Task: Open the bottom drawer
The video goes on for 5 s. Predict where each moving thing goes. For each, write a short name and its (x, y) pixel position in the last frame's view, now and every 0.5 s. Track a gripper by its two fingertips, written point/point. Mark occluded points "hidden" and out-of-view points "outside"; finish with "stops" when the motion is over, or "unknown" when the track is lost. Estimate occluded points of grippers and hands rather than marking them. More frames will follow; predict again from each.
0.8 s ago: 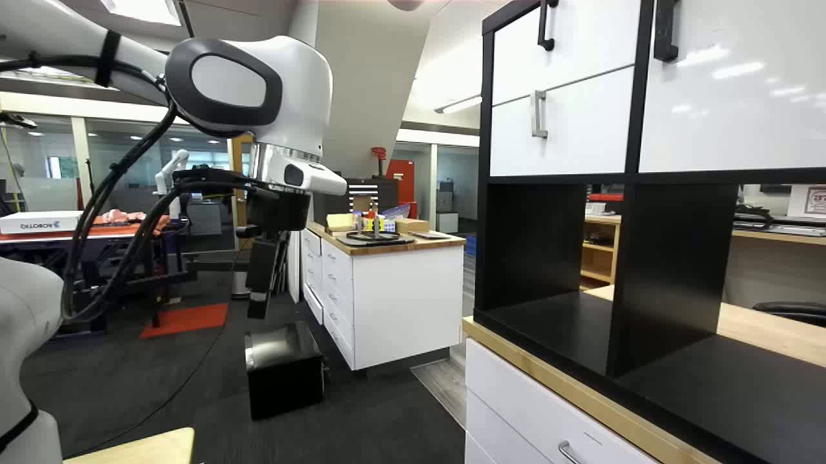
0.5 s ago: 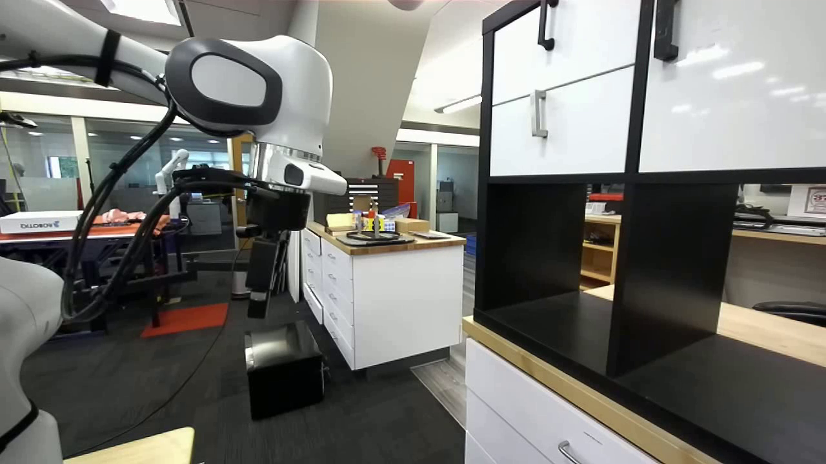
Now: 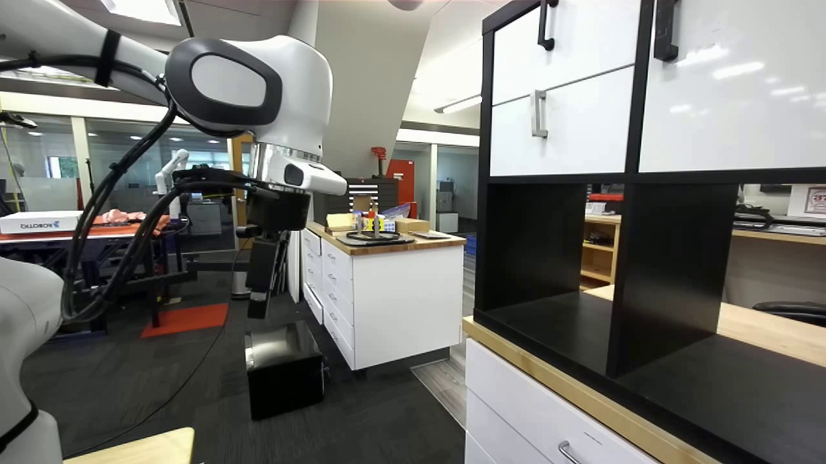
gripper: (259, 316)/(271, 296) (265, 313)/(275, 293) (321, 278)/(321, 264) (383, 244)/(372, 235) (427, 207)/(409, 204) (439, 199)/(420, 197) (439, 199)/(420, 197) (468, 174)/(445, 177) (501, 148)/(474, 155) (526, 120)/(497, 131) (527, 112)/(498, 122)

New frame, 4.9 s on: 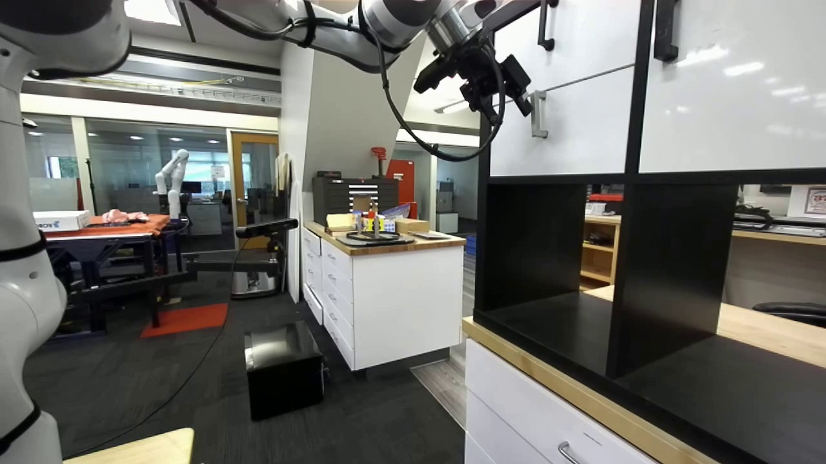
white drawer with silver handle: (561, 128) (561, 128) (561, 128) (561, 128) (561, 128) (561, 127) (555, 126) (544, 124) (530, 121) (514, 119) (512, 118)
gripper: (529, 113)/(499, 123) (529, 113)/(500, 123) (538, 112)/(508, 124) (552, 113)/(523, 125) (551, 118)/(537, 124) (545, 122)/(539, 123) (536, 120)/(531, 122) (518, 116)/(513, 119) (490, 113)/(486, 115) (459, 112)/(454, 115) (448, 180)/(431, 183)

